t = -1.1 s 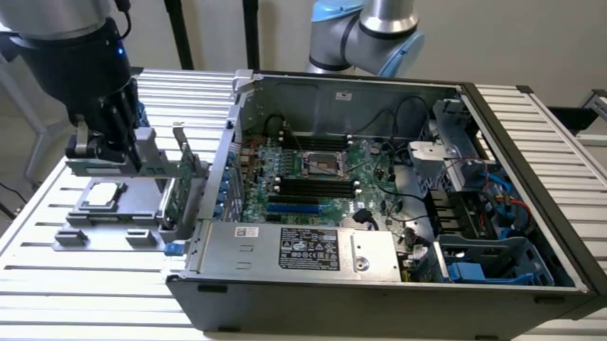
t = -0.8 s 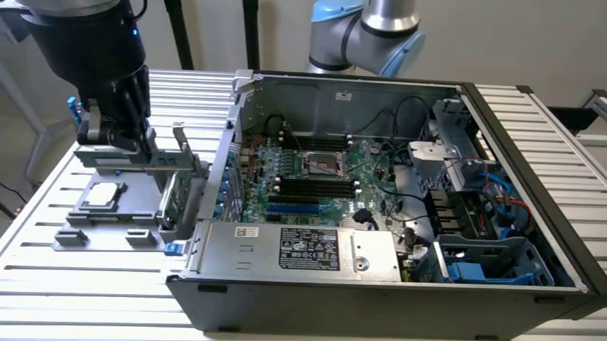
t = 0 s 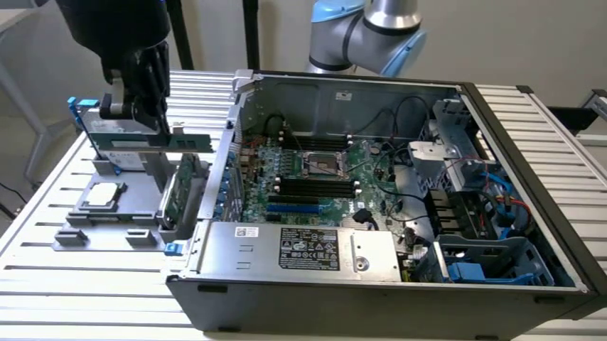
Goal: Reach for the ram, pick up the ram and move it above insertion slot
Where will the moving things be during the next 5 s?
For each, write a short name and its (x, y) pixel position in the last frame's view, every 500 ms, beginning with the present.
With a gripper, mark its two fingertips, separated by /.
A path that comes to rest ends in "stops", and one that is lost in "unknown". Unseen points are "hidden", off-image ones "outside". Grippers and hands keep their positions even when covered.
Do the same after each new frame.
green RAM stick: (151, 142) (167, 140) (183, 137) (199, 135) (215, 132) (232, 129) (248, 126) (265, 123) (276, 119) (285, 115) (291, 109)
gripper: (168, 142)/(167, 144) (181, 138)/(180, 140) (197, 136)/(196, 138) (214, 134)/(214, 136) (233, 132)/(233, 134) (252, 131)/(252, 133) (269, 128)/(269, 131) (282, 125)/(282, 127) (291, 120)/(291, 122) (298, 115)/(298, 117) (303, 110)/(303, 111)

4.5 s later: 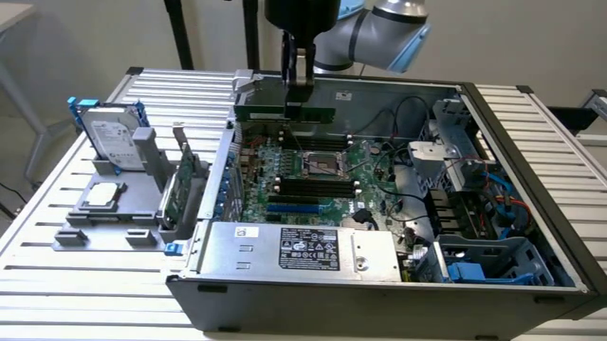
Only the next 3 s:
green RAM stick: (285, 115) (291, 109) (297, 107) (302, 108) (307, 109) (312, 110) (315, 111)
gripper: (298, 115)/(298, 117) (303, 110)/(303, 111) (309, 106)/(309, 108) (318, 107)/(318, 109) (323, 110)/(323, 111) stops

